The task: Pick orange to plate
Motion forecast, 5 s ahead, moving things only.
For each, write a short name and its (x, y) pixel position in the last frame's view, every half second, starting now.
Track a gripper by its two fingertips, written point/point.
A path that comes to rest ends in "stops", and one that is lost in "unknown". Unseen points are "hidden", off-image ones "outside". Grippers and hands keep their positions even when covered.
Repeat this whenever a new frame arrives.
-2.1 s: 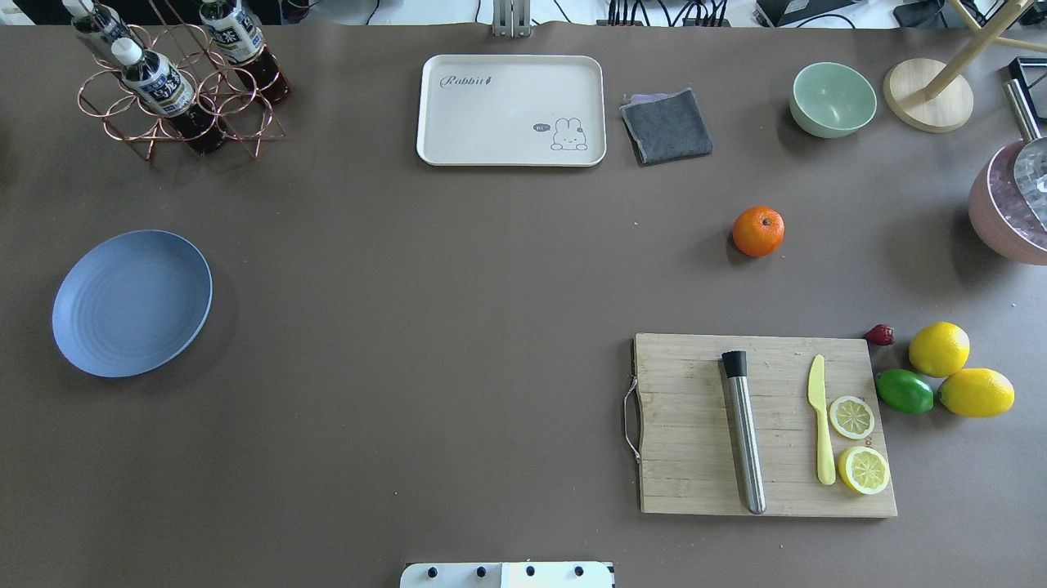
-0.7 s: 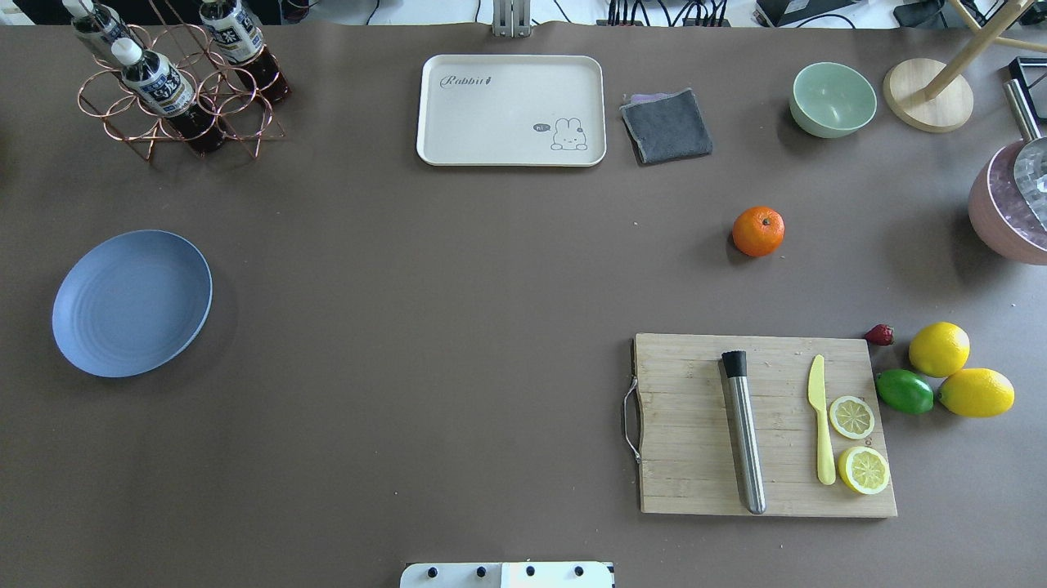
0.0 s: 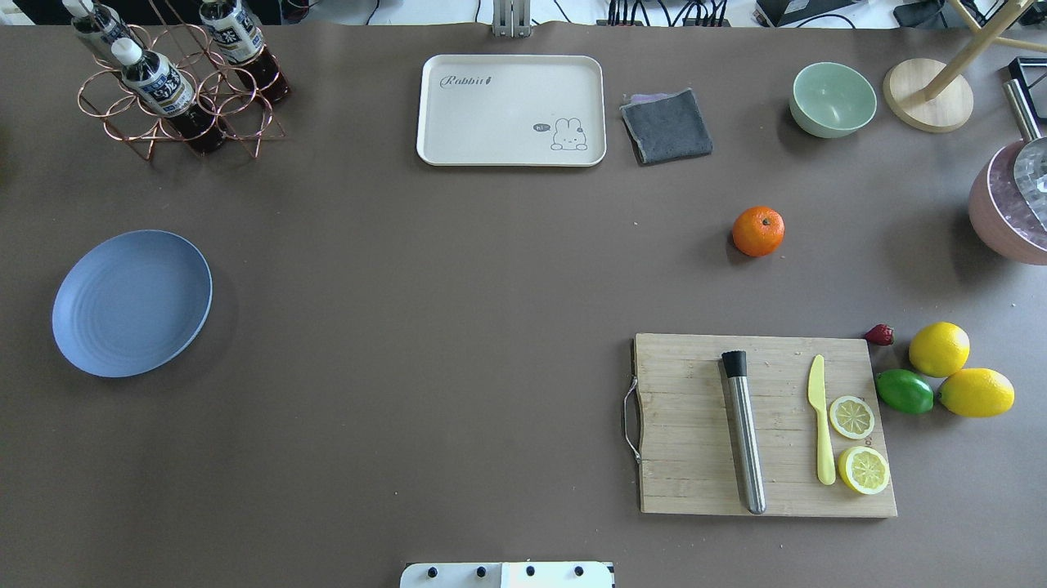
blue plate: (133, 304) (133, 304) (133, 304) (133, 304) (133, 304) (134, 304) (141, 307) (149, 310) (209, 255) (385, 240) (477, 262)
robot's left gripper: outside outside outside outside outside/(27, 268) (27, 280)/(70, 290) (50, 289)/(86, 298) (87, 291)/(90, 292) (132, 248)/(133, 248) (309, 249)/(311, 248) (408, 271)/(410, 270)
robot's right gripper: outside outside outside (972, 209)/(1041, 205) (900, 215)/(966, 213) (888, 215)/(952, 211) (886, 214)/(951, 210) (885, 213)/(950, 210) (884, 212)/(948, 208) (879, 209)/(943, 206) (875, 209)/(939, 205)

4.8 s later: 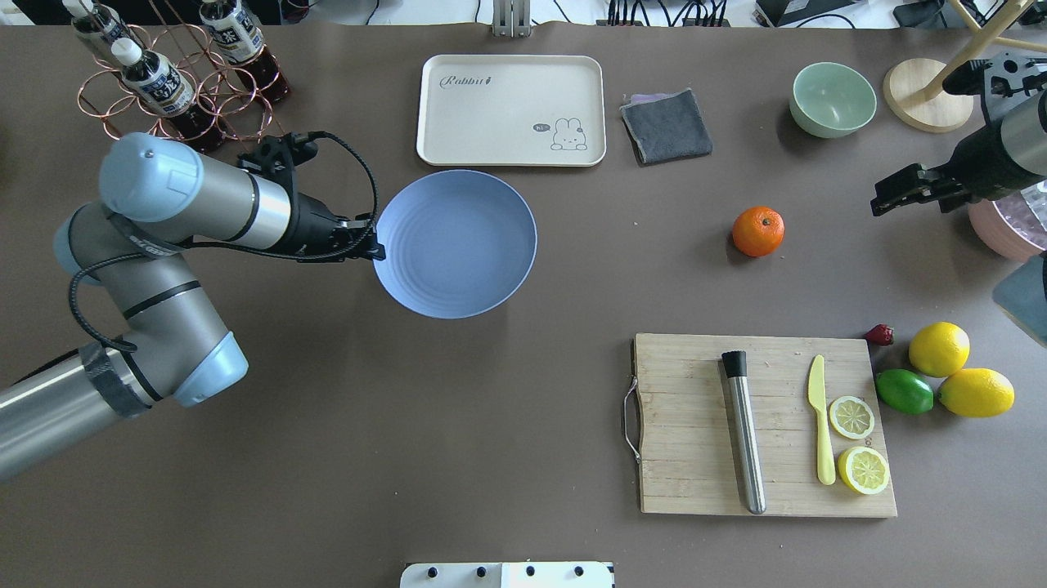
blue plate: (455, 243) (501, 282) (510, 299) stops
robot's left gripper: (377, 255)/(379, 255) (426, 292)/(428, 292) (412, 297)/(438, 291) (298, 244)/(348, 236) (41, 186)/(94, 196) outside outside outside stops
robot's right gripper: (876, 209)/(940, 205) (875, 209)/(939, 205) (874, 209)/(938, 205) (864, 203)/(927, 199) (859, 205)/(922, 201) (844, 221)/(906, 214) (799, 228)/(860, 215) (772, 231)/(832, 222) (738, 221)/(794, 216) (726, 230)/(781, 225) (724, 239)/(779, 234)

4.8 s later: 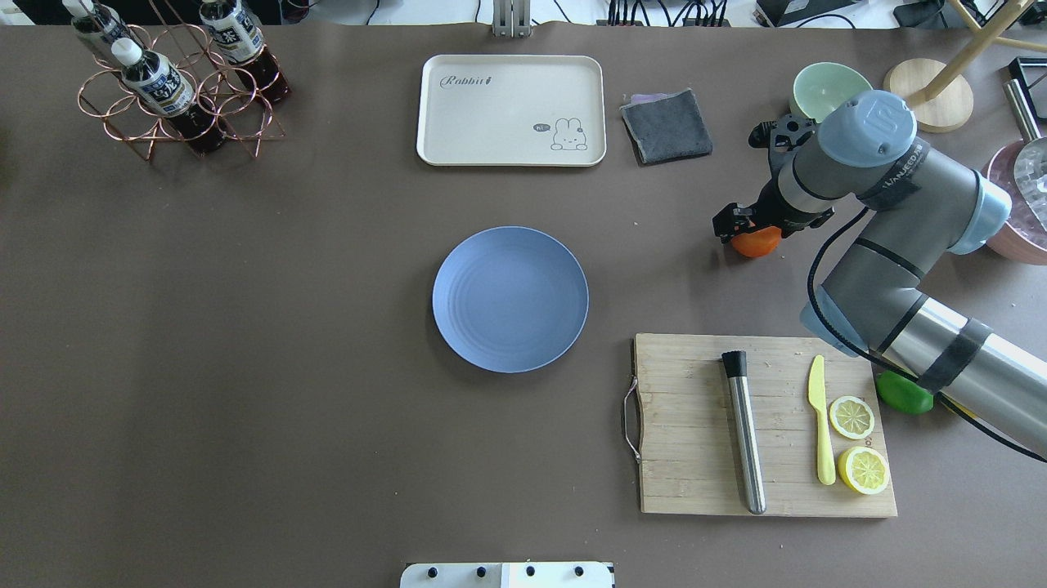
orange: (756, 232) (753, 233) (744, 229) (680, 227) (594, 241) (560, 265) (526, 288) (511, 298) stops
robot's right gripper: (725, 236)/(780, 231) (723, 240)/(778, 235) (721, 237)/(768, 235) (662, 219)/(708, 223) (545, 252)/(592, 264) (484, 292)/(530, 307) (488, 303)/(532, 316) (489, 271)/(546, 284) (578, 188)/(640, 195) (785, 143)/(849, 136) (1021, 172)/outside

